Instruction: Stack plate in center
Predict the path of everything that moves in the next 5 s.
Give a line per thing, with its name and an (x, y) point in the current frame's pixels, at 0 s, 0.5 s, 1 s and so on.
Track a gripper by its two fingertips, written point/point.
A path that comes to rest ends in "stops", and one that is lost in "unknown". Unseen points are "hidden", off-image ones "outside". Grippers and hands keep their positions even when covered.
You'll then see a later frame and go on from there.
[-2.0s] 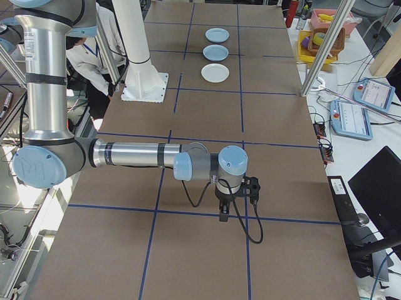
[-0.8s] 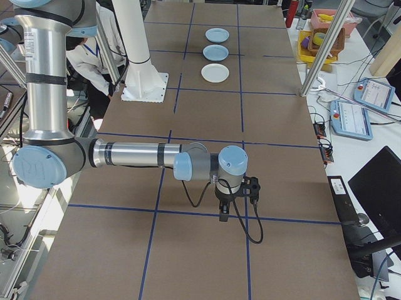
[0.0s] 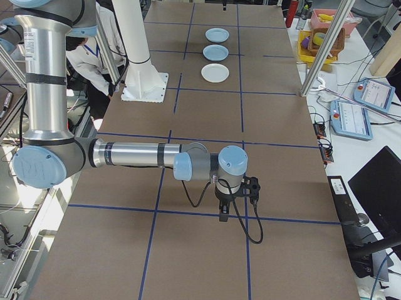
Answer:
light blue plate: (217, 35) (217, 35) (217, 35) (217, 35) (218, 34) (222, 31) (225, 28) (224, 33) (220, 42) (216, 50) (216, 51)
left gripper: (224, 11)/(224, 8) (221, 20)/(221, 18) (218, 30)/(218, 27) (217, 31)/(217, 29) (218, 29)/(218, 27) (220, 26)/(220, 25) (222, 23)/(222, 22) (221, 27)/(220, 26) (216, 36)/(216, 35) (213, 44)/(212, 43) (211, 47)/(208, 45)

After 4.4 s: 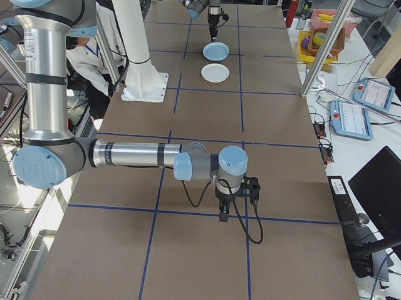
white plate: (215, 73) (215, 73) (215, 73) (215, 73) (215, 73) (215, 73) (212, 71) (210, 65) (212, 51) (214, 48) (215, 49)
left gripper: (213, 44)/(212, 43) (211, 46)/(208, 44) (209, 48)/(205, 46) (208, 53)/(203, 51) (208, 60)/(204, 58) (207, 66)/(205, 65) (205, 65)/(204, 64) (205, 58)/(204, 57) (208, 44)/(207, 43) (210, 41)/(210, 40) (212, 42)/(211, 41)

